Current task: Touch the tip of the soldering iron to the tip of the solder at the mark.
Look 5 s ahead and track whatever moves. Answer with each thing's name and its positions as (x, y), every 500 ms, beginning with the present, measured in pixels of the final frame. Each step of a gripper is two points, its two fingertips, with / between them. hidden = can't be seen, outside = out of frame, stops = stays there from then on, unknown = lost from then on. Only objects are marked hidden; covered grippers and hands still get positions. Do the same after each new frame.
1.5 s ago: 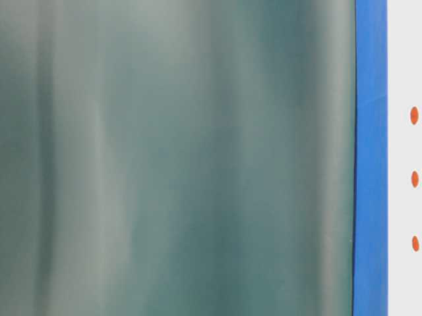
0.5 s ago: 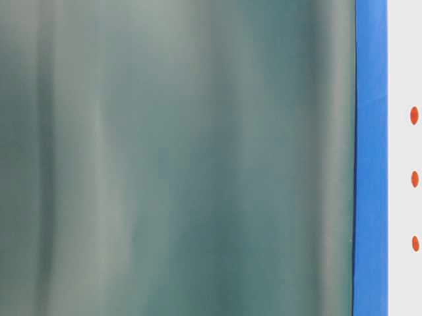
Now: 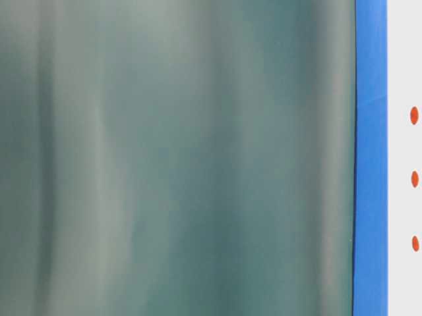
red-handled soldering iron: hidden hidden hidden hidden hidden hidden hidden (357, 37) (351, 56) stops
yellow solder wire: hidden hidden hidden hidden hidden hidden hidden (373, 267) (353, 263) (355, 265) (389, 290)
left gripper: outside outside outside outside outside outside outside (372, 281)/(369, 276) (355, 268)/(353, 263) (357, 269)/(355, 264) (384, 309)/(381, 305)
right gripper: outside outside outside outside outside outside outside (365, 2)/(360, 1) (362, 20)/(356, 18) stops

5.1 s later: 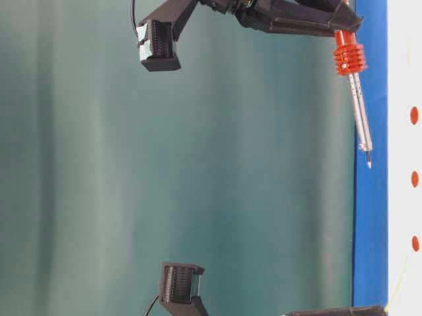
red-handled soldering iron: (350, 58) (352, 75) (353, 92) (362, 107) (377, 121) (388, 132) stops
yellow solder wire: (394, 294) (401, 292) (407, 290) (409, 290) (409, 290) (409, 290) (409, 290) (410, 290) (410, 289) (408, 288) (393, 288)
left gripper: (388, 315)/(385, 311) (395, 314)/(392, 310) (402, 313)/(399, 309) (404, 313)/(401, 308) (404, 312)/(401, 308) (404, 312)/(401, 307) (404, 312)/(401, 307) (404, 312)/(401, 307) (405, 312)/(403, 307) (403, 312)/(400, 307) (387, 309)/(384, 305)
right gripper: (361, 22)/(356, 20) (363, 42)/(357, 40) (364, 63)/(359, 60) (374, 79)/(369, 76) (390, 93)/(384, 90) (402, 103)/(396, 100) stops

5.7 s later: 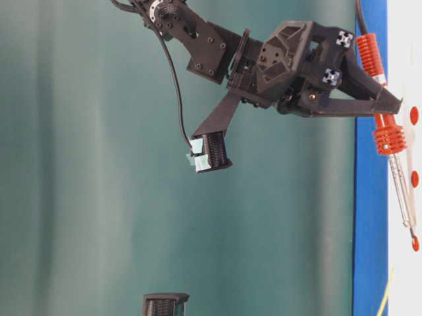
red-handled soldering iron: (388, 132) (366, 88) (352, 61) (350, 59) (349, 58) (349, 59) (373, 59) (381, 66) (387, 71) stops
yellow solder wire: (384, 299) (384, 299) (383, 289) (380, 267) (383, 251) (396, 251) stops
left gripper: outside outside outside outside (393, 240)/(391, 235) (405, 241)/(403, 236) stops
right gripper: (401, 104)/(395, 101) (377, 56)/(371, 54) (363, 27)/(357, 25) (361, 25)/(356, 23) (361, 24)/(355, 22) (361, 25)/(355, 23) (384, 23)/(378, 21) (393, 31)/(387, 29) (400, 37)/(394, 35) stops

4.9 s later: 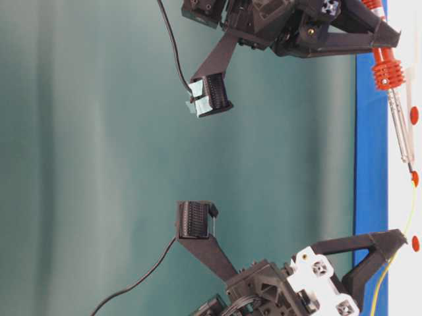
red-handled soldering iron: (387, 70) (387, 70) (387, 70) (387, 70) (369, 43) (353, 15) (352, 11) (353, 12) (363, 12) (376, 11) (387, 11)
yellow solder wire: (396, 251) (396, 251) (385, 258) (356, 269) (347, 270) (347, 270) (343, 249) (367, 226) (381, 219) (390, 216) (392, 216)
left gripper: (406, 241)/(404, 236) (406, 241)/(404, 236) (394, 248)/(392, 242) (358, 277)/(355, 271) (348, 284)/(345, 278) (348, 283)/(346, 278) (348, 245)/(345, 239) (385, 196)/(382, 191) (404, 182)/(401, 177) (414, 179)/(411, 174) (417, 179)/(414, 174)

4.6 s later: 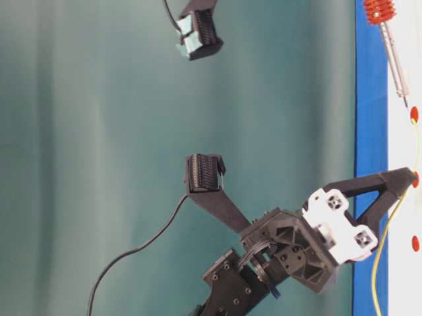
red-handled soldering iron: (380, 11) (389, 11) (390, 11) (390, 11) (390, 11) (390, 11) (390, 11) (390, 11) (365, 7) (342, 3) hidden
yellow solder wire: (392, 216) (392, 217) (390, 215) (390, 215) (390, 215) (390, 215) (378, 220) (346, 233) (336, 241) (341, 243) hidden
left gripper: (417, 178)/(413, 173) (417, 180)/(414, 174) (415, 177)/(412, 172) (415, 177)/(412, 171) (415, 176)/(411, 171) (415, 176)/(411, 171) (399, 187)/(396, 181) (359, 213)/(356, 207) (345, 229)/(342, 223) (348, 234)/(345, 229) outside

